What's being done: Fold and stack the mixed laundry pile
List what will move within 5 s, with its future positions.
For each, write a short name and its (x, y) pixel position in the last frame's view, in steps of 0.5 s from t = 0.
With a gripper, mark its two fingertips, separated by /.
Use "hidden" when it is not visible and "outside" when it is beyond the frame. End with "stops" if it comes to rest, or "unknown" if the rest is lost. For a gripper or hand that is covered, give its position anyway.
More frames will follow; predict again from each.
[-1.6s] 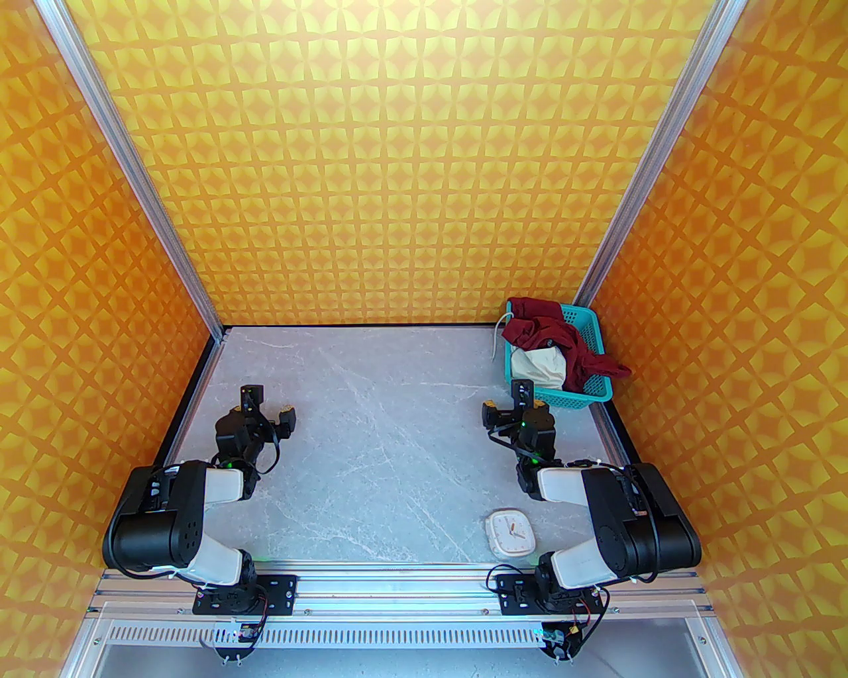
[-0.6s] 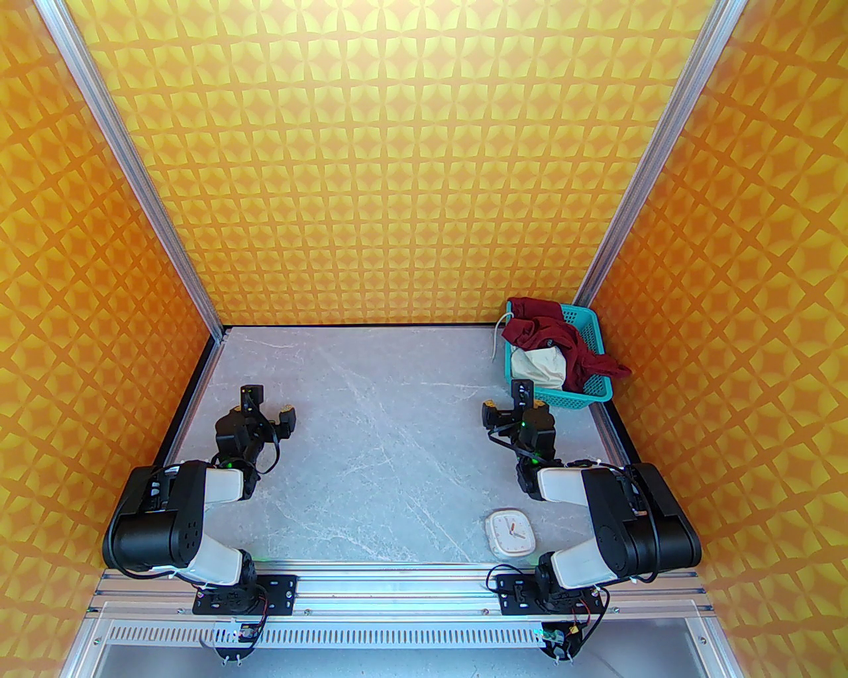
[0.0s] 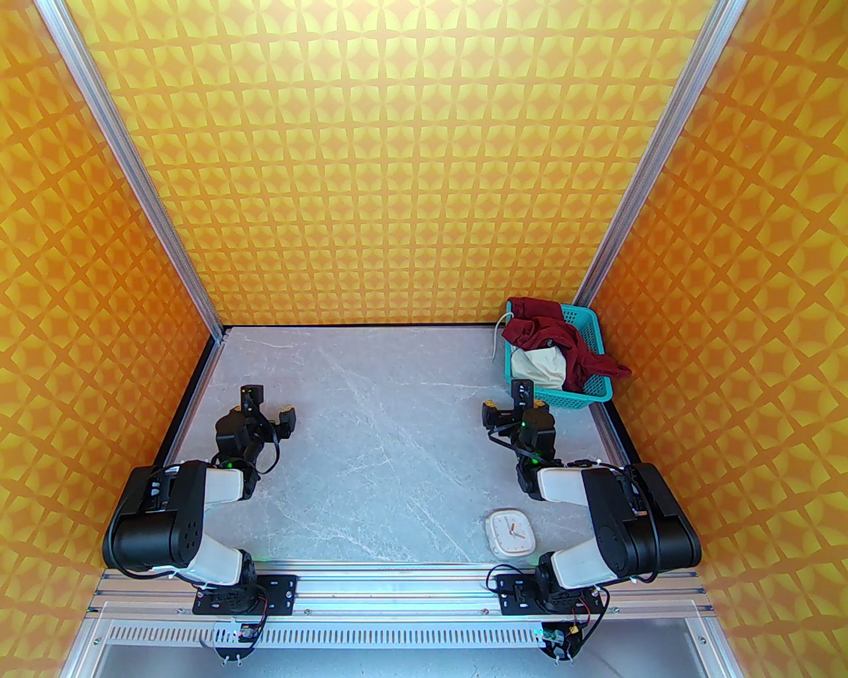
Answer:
maroon T-shirt: (553, 338) (553, 338) (553, 338) (553, 338) (552, 339) (542, 339) (493, 351) (416, 379) (389, 415) (394, 428) (394, 428)
left gripper: (290, 408)/(285, 408) (330, 404)/(314, 395) (364, 406)/(340, 388) (374, 425)/(353, 404) (375, 429)/(354, 408) (375, 429)/(354, 408) (374, 428)/(353, 407) (367, 426)/(346, 401) (356, 439)/(338, 419) (351, 448)/(338, 433) (349, 445)/(339, 431)
right gripper: (486, 404)/(493, 403) (498, 374)/(508, 364) (510, 346)/(523, 329) (522, 329)/(534, 315) (528, 330)/(533, 323) (518, 332)/(521, 326) (480, 329)/(484, 322) (431, 329)/(435, 321) (434, 375)/(439, 364) (435, 414)/(442, 400) (412, 435)/(420, 419)

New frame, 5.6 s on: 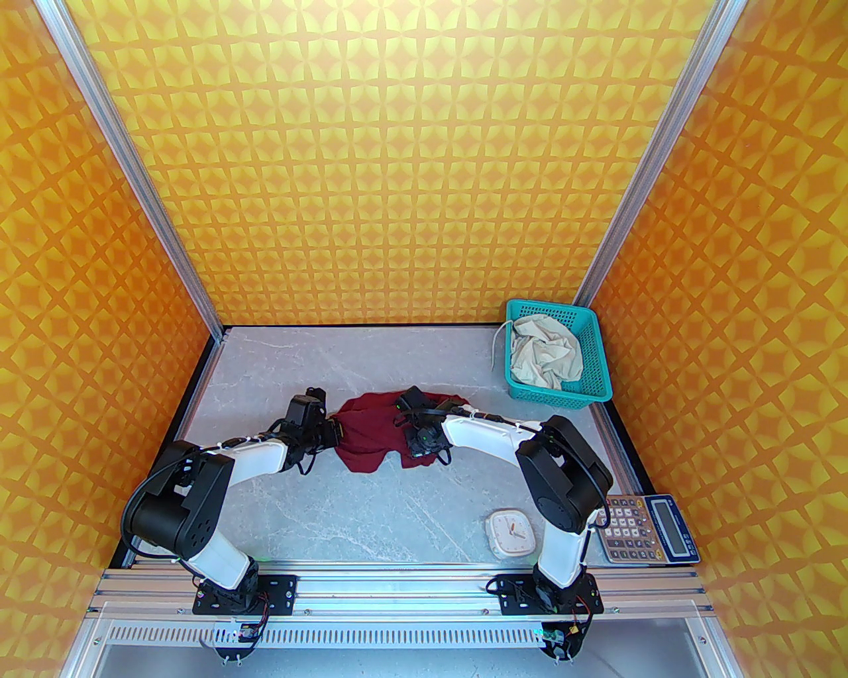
maroon T-shirt: (394, 426) (386, 418) (379, 409) (375, 385) (398, 429) (394, 430) (390, 431) (386, 432) (385, 431) (383, 421) (390, 393)
left gripper: (341, 432)/(338, 426) (327, 403)/(323, 397) (313, 375)/(309, 368) (252, 347)/(240, 335) (309, 318)/(302, 310) (313, 333)/(307, 326) (317, 348)/(313, 342) (321, 363)/(318, 358) (325, 360)/(322, 355) (315, 357)/(312, 351) (281, 349)/(276, 342)
right gripper: (412, 448)/(416, 442) (430, 414)/(434, 407) (448, 380)/(452, 372) (537, 312)/(545, 301) (518, 295)/(526, 285) (492, 343)/(501, 330) (467, 390)/(477, 375) (441, 437)/(452, 420) (426, 461)/(434, 447) (438, 427)/(441, 420) (476, 359)/(481, 351)

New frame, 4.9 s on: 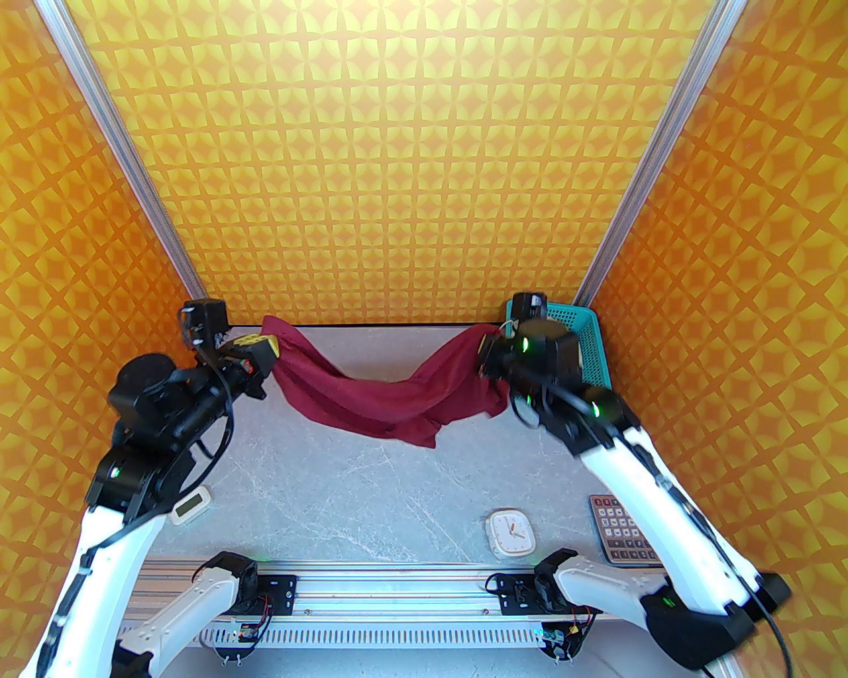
maroon T-shirt: (388, 389) (399, 408) (407, 422) (403, 419) (394, 401) (392, 347) (397, 274) (401, 332) (405, 422) (386, 444) (384, 441)
left gripper: (277, 343)/(272, 336) (298, 372)/(294, 367) (314, 398)/(311, 392) (310, 396)/(307, 391) (276, 374)/(271, 368) (253, 320)/(247, 313) (250, 251)/(244, 243) (264, 271)/(259, 263) (282, 312)/(278, 306) (293, 358)/(289, 343) (307, 426)/(303, 409)
right gripper: (480, 348)/(484, 340) (461, 403)/(469, 391) (440, 453)/(450, 437) (429, 449)/(435, 439) (488, 395)/(494, 386) (521, 322)/(529, 312) (513, 250)/(520, 241) (496, 265)/(502, 255) (477, 301)/(481, 291) (409, 351)/(415, 338) (436, 425)/(445, 408)

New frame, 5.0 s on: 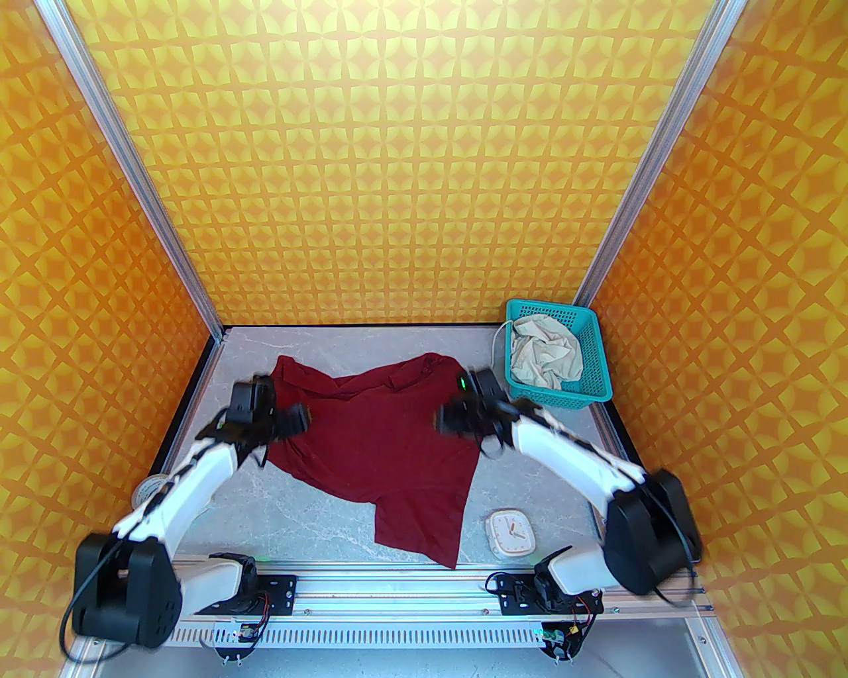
maroon T-shirt: (384, 441) (384, 441) (384, 441) (384, 441) (384, 441) (381, 435) (378, 405) (381, 399) (386, 408) (386, 302) (387, 317)
left gripper: (307, 426)/(303, 409) (287, 453)/(280, 435) (280, 454)/(276, 440) (277, 448)/(275, 443) (274, 447)/(271, 441) (269, 434)/(266, 429) (247, 379)/(241, 372) (243, 316)/(236, 308) (260, 275)/(254, 268) (232, 247)/(227, 239) (243, 312)/(238, 305)
right gripper: (436, 425)/(445, 408) (428, 493)/(436, 475) (429, 513)/(436, 494) (430, 513)/(436, 495) (437, 514)/(440, 503) (438, 492)/(440, 485) (480, 408)/(485, 400) (515, 324)/(522, 314) (511, 278)/(516, 268) (522, 240)/(528, 231) (511, 314)/(516, 305)

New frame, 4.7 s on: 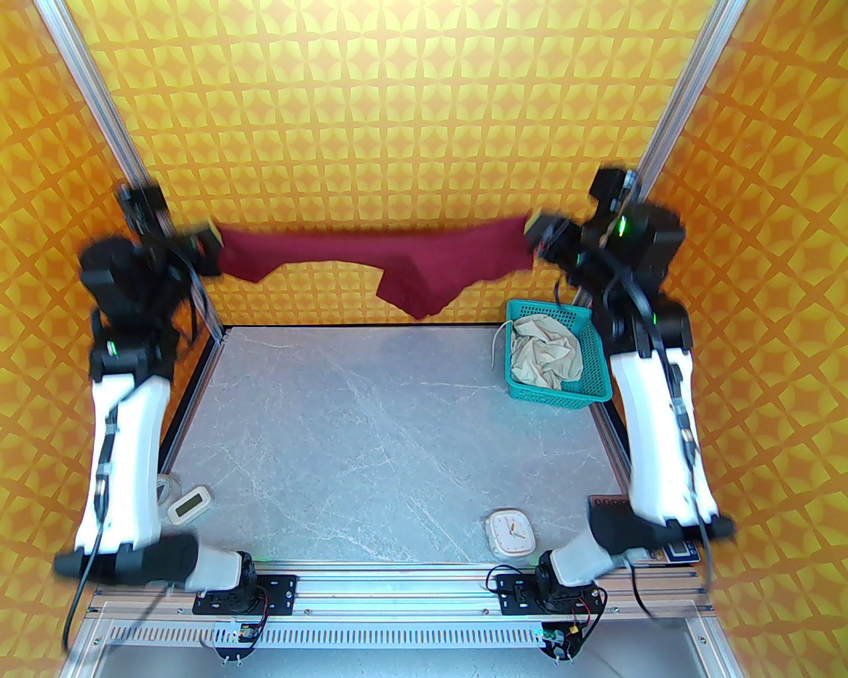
maroon T-shirt: (386, 260) (387, 355) (388, 413) (386, 420) (384, 425) (384, 425) (384, 423) (383, 415) stops
left gripper: (221, 236)/(216, 228) (257, 363)/(252, 356) (276, 450)/(272, 443) (270, 473)/(263, 461) (283, 448)/(277, 432) (305, 402)/(301, 388) (317, 372)/(313, 365) (319, 361)/(315, 354) (307, 381)/(303, 370) (284, 426)/(279, 411) (275, 448)/(267, 433)
right gripper: (526, 225)/(533, 216) (500, 372)/(505, 365) (487, 465)/(491, 458) (487, 474)/(493, 463) (461, 446)/(468, 431) (436, 405)/(441, 393) (432, 380)/(435, 372) (428, 367)/(431, 358) (434, 395)/(439, 383) (426, 450)/(433, 434) (408, 467)/(415, 452)

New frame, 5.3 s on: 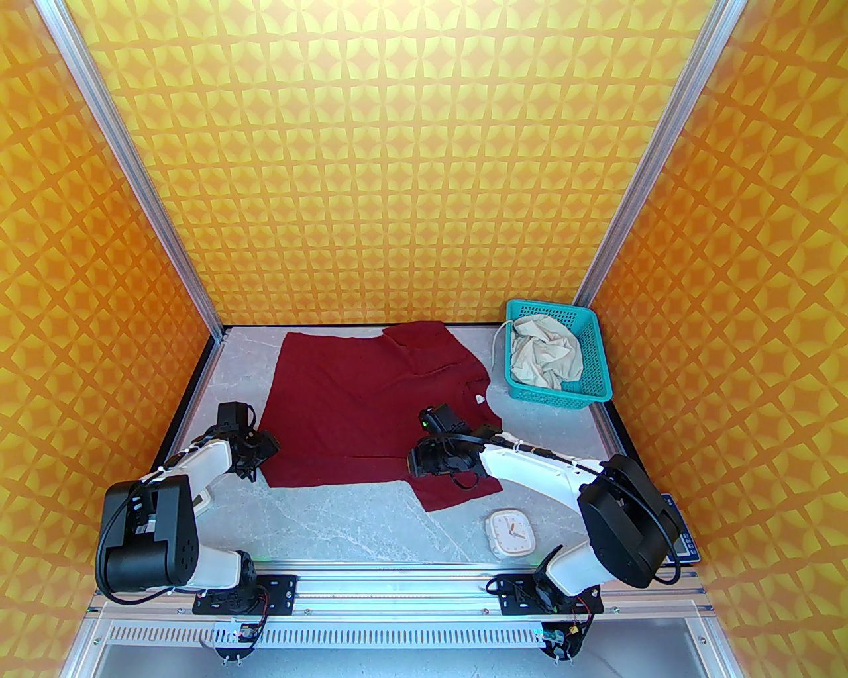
left gripper: (277, 450)/(269, 436) (277, 446)/(273, 437) (286, 441)/(277, 438) (278, 451)/(264, 458) (282, 457)/(272, 465) (298, 436)/(292, 437) (302, 429)/(293, 417) (300, 445)/(291, 436) (297, 444)/(292, 440) (293, 444)/(289, 440) (288, 445)/(285, 440)
right gripper: (408, 467)/(415, 452) (407, 469)/(413, 453) (406, 469)/(412, 453) (405, 470)/(412, 456) (405, 470)/(411, 458) (405, 470)/(411, 458) (405, 470)/(411, 458) (407, 470)/(411, 460) (407, 470)/(410, 462) (432, 468)/(435, 460) (462, 466)/(466, 458)

